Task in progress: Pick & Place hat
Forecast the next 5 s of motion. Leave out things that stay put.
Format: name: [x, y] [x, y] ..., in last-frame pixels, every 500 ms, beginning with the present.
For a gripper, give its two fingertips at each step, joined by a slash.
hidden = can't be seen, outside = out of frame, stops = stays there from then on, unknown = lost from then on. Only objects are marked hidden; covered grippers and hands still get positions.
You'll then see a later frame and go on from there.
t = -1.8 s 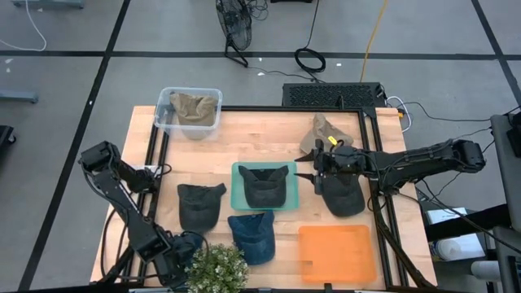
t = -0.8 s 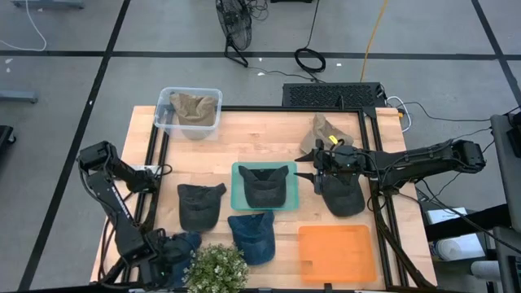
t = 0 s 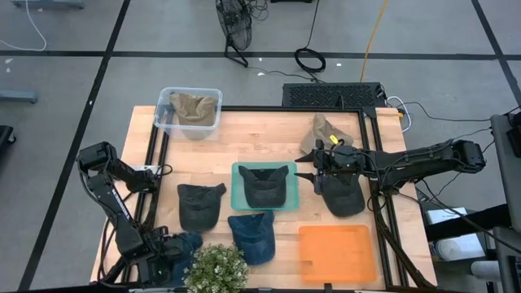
blue cap: [181, 260] [176, 254] [180, 231] [206, 192] [244, 172] [267, 172] [271, 178] [269, 178] [269, 177] [282, 172] [312, 225]
robot's left gripper: [170, 253]/[171, 267] [164, 262]/[164, 263] [157, 223]/[158, 224] [193, 190]/[193, 190] [238, 177]/[238, 178] [262, 177]/[262, 177] [265, 187]/[265, 187] [265, 185]/[265, 187] [265, 184]/[265, 185] [261, 178]/[260, 184] [251, 173]/[251, 180]
robot's right gripper: [294, 172]/[295, 161] [294, 172]/[295, 160] [292, 169]/[293, 157] [292, 173]/[292, 160] [292, 176]/[293, 162] [274, 195]/[274, 182] [267, 189]/[266, 177] [271, 187]/[270, 177] [271, 184]/[271, 183] [286, 183]/[286, 183] [318, 227]/[318, 227]

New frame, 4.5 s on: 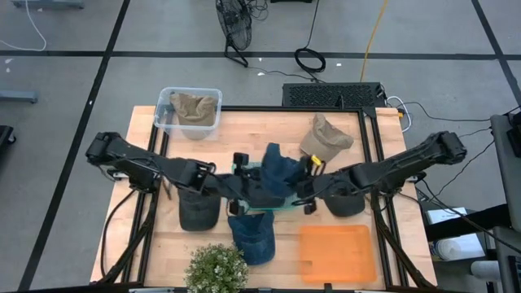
blue cap: [282, 172] [312, 225] [326, 251] [330, 254] [334, 256] stops
robot's left gripper: [261, 178]/[260, 184] [251, 173]/[251, 180] [250, 198]/[248, 205] [251, 199]/[249, 206] [252, 195]/[250, 202] [252, 195]/[250, 202] [260, 193]/[258, 200] [262, 178]/[261, 185] [252, 174]/[251, 182] [250, 178]/[248, 185] [250, 178]/[248, 185]
robot's right gripper: [286, 183]/[286, 183] [318, 227]/[318, 227] [331, 252]/[331, 252] [339, 255]/[338, 254] [341, 256]/[339, 251] [347, 259]/[342, 252] [323, 216]/[322, 206] [313, 202]/[313, 193] [326, 256]/[330, 247] [329, 258]/[334, 247] [334, 254]/[337, 248]

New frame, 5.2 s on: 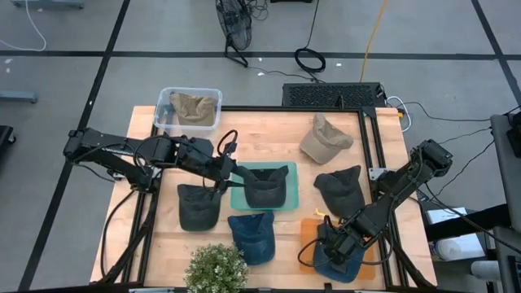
orange tray: [337, 248] [337, 249] [337, 249] [337, 252] [338, 256] [341, 257] stops
robot's left gripper: [250, 179]/[247, 186] [249, 177]/[247, 185] [248, 178]/[246, 185] [248, 180]/[246, 187] [247, 180]/[246, 187] [247, 180]/[245, 187] [247, 180]/[245, 187] [247, 180]/[245, 187] [246, 179]/[244, 186] [242, 193]/[239, 200] [251, 198]/[248, 205]
robot's right gripper: [335, 254]/[335, 253] [337, 250]/[337, 250] [332, 241]/[332, 241] [336, 255]/[337, 253] [333, 263]/[333, 259] [341, 271]/[342, 262] [329, 261]/[330, 255] [345, 266]/[346, 262] [327, 250]/[328, 248] [302, 216]/[302, 215] [327, 200]/[327, 199]

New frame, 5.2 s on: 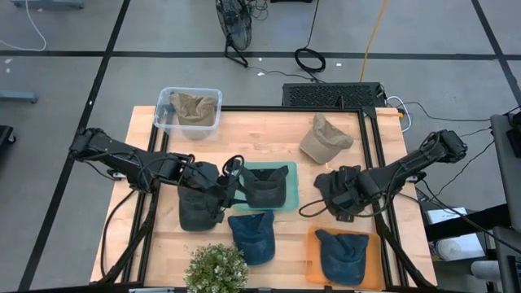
dark gray cap: [341, 192] [341, 192] [341, 192] [334, 191] [314, 187] [285, 186] [267, 185] stops
robot's left gripper: [252, 195]/[250, 202] [246, 200]/[243, 207] [244, 202]/[241, 209] [244, 201]/[242, 208] [244, 201]/[241, 208] [242, 195]/[239, 202] [241, 192]/[239, 200] [242, 189]/[240, 197] [241, 189]/[238, 197] [255, 159]/[256, 166] [256, 172]/[256, 178]
robot's right gripper: [338, 196]/[338, 192] [341, 193]/[341, 184] [350, 194]/[350, 185] [338, 194]/[338, 189] [333, 189]/[333, 188] [287, 191]/[287, 191] [271, 182]/[271, 182] [270, 186]/[270, 186] [272, 189]/[270, 181] [276, 176]/[276, 165] [282, 173]/[282, 165]

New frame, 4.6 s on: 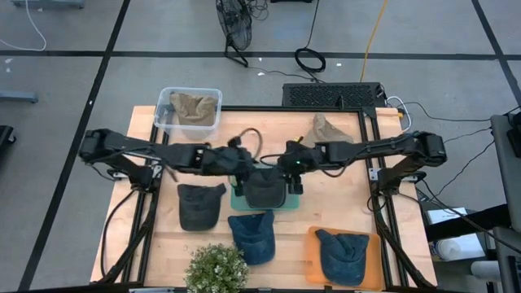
robot's left gripper: [259, 163]/[260, 170] [254, 169]/[254, 175] [254, 173]/[255, 179] [251, 168]/[252, 173] [246, 170]/[247, 175] [244, 174]/[245, 180] [242, 167]/[243, 173] [246, 165]/[246, 171] [244, 165]/[245, 171] [239, 165]/[241, 171] [239, 163]/[240, 168]
robot's right gripper: [278, 176]/[278, 166] [279, 173]/[279, 165] [270, 179]/[270, 174] [275, 185]/[274, 180] [274, 186]/[274, 181] [276, 185]/[276, 180] [275, 182]/[275, 177] [272, 166]/[273, 161] [275, 172]/[276, 167] [278, 173]/[279, 169] [277, 169]/[279, 164]

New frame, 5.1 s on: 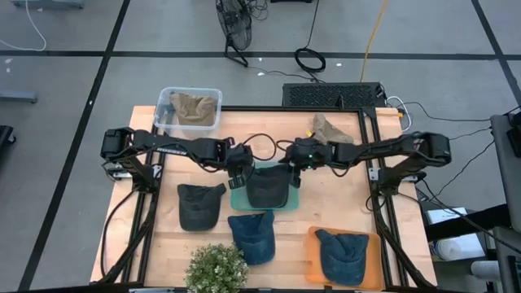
robot's left gripper: [239, 162]/[240, 167] [250, 162]/[251, 167] [245, 162]/[246, 168] [244, 160]/[245, 165] [247, 161]/[248, 167] [246, 162]/[247, 167] [246, 162]/[247, 167] [247, 158]/[249, 163] [249, 164]/[249, 171] [246, 168]/[246, 174] [245, 167]/[246, 174]
robot's right gripper: [277, 167]/[278, 162] [277, 173]/[277, 167] [277, 173]/[277, 167] [283, 167]/[284, 162] [281, 168]/[282, 163] [282, 171]/[283, 166] [282, 162]/[283, 157] [309, 139]/[315, 132] [317, 135]/[324, 129] [319, 140]/[324, 135] [320, 141]/[320, 141]

